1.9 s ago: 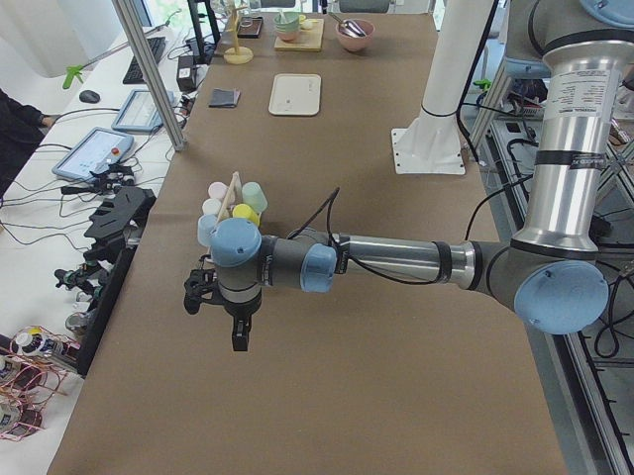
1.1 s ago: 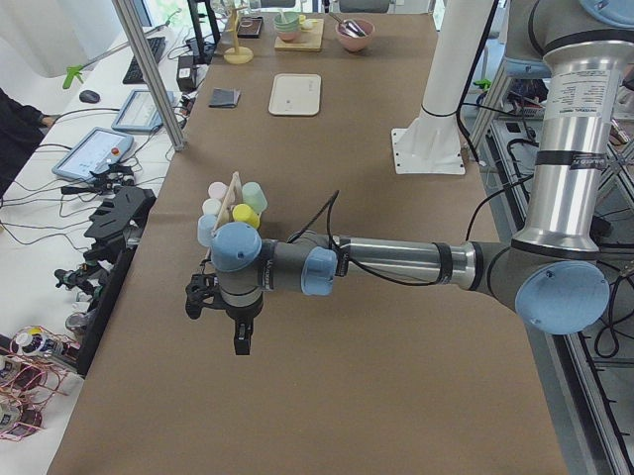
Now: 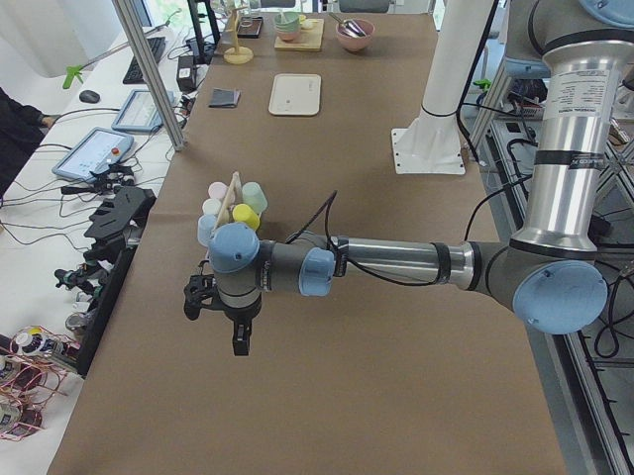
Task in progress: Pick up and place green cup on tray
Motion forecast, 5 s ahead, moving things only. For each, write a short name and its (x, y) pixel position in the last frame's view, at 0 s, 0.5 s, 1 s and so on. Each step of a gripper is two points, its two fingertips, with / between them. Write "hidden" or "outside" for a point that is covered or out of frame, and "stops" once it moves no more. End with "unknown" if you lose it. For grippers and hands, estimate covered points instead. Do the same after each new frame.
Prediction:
robot's left gripper: (245, 349)/(249, 313) (244, 348)/(248, 312) (243, 345)/(247, 309) (242, 324)/(244, 289) (268, 244)/(264, 216) (282, 174)/(284, 151) (299, 149)/(310, 132) (300, 152)/(322, 154) (297, 151)/(316, 168) (283, 158)/(296, 182) (276, 169)/(285, 192)
robot's right gripper: (325, 11)/(322, 2) (323, 10)/(320, 1) (322, 9)/(319, 1) (315, 12)/(313, 4) (307, 29)/(306, 21) (292, 56)/(292, 48) (282, 71)/(282, 64) (282, 74)/(283, 68) (287, 72)/(289, 66) (294, 74)/(295, 69) (297, 81)/(298, 77)

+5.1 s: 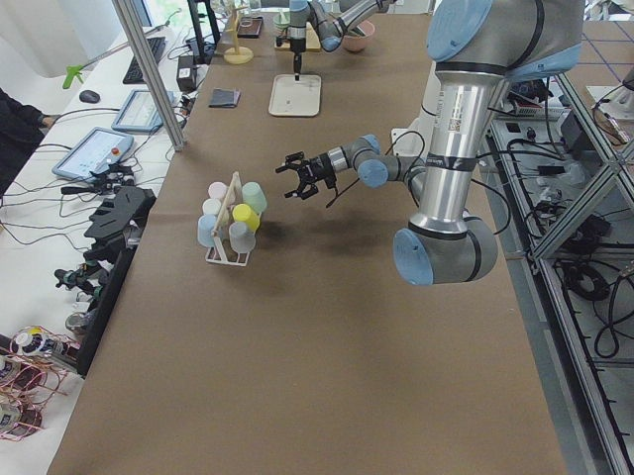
green cup: (254, 197) (254, 197) (254, 197) (254, 197) (254, 197) (254, 197) (252, 196) (250, 194) (248, 189) (246, 180) (246, 165)
cream tray: (295, 95) (295, 96) (295, 98) (295, 99) (294, 101) (293, 102) (297, 114) (300, 126) (301, 134) (300, 140) (300, 145)
robot's left gripper: (276, 173)/(284, 195) (273, 185)/(281, 206) (270, 184)/(277, 204) (264, 186)/(271, 206) (256, 188)/(263, 208) (251, 191)/(259, 210) (250, 191)/(257, 210) (247, 192)/(252, 206) (241, 185)/(246, 200) (241, 178)/(246, 193) (243, 156)/(246, 171)
robot's right gripper: (297, 81)/(299, 77) (298, 79)/(299, 78) (299, 79)/(299, 79) (299, 82)/(299, 81) (299, 81)/(299, 81) (297, 81)/(298, 81) (296, 90)/(296, 89) (301, 101)/(301, 100) (302, 107)/(302, 107) (301, 111)/(301, 111) (301, 117)/(301, 117)

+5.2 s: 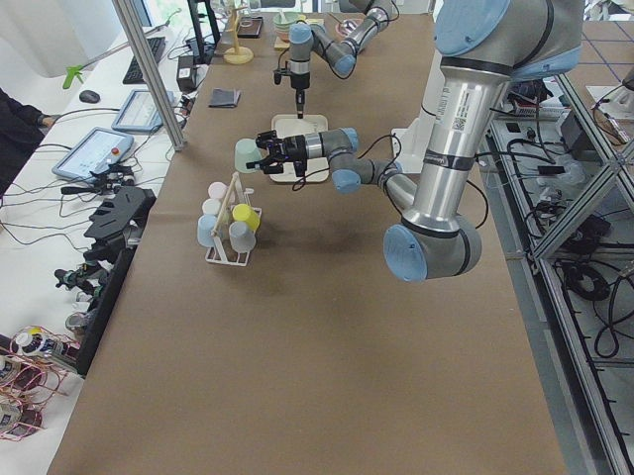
green cup: (247, 155) (255, 146) (264, 137) (278, 125) (291, 113) (295, 116) (294, 127) (294, 131) stops
robot's left gripper: (244, 148)/(246, 165) (250, 145)/(254, 165) (259, 128)/(267, 144) (271, 118)/(285, 124) (285, 112)/(301, 112) (292, 119)/(307, 114) (290, 124)/(305, 117) (287, 132)/(301, 125) stops
robot's right gripper: (301, 119)/(301, 118) (303, 121)/(303, 121) (304, 122)/(304, 121) (304, 123)/(305, 119) (305, 123)/(307, 112) (302, 112)/(304, 100) (298, 80)/(298, 68) (303, 45)/(303, 33) (318, 18)/(318, 8) (324, 12)/(324, 3) (325, 13)/(325, 4)

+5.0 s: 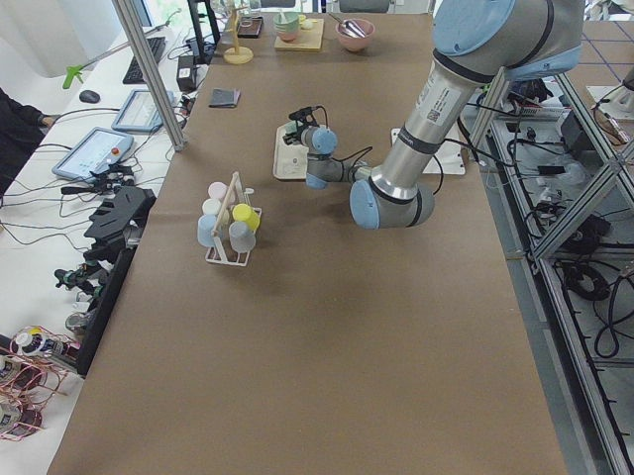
robot's left gripper: (288, 135)/(303, 129) (287, 135)/(305, 127) (288, 126)/(307, 118) (289, 100)/(309, 93) (275, 85)/(294, 78) (244, 105)/(263, 98) (221, 173)/(236, 155) (241, 261)/(243, 230) (281, 334)/(283, 297) (280, 358)/(281, 320) (277, 360)/(278, 321)

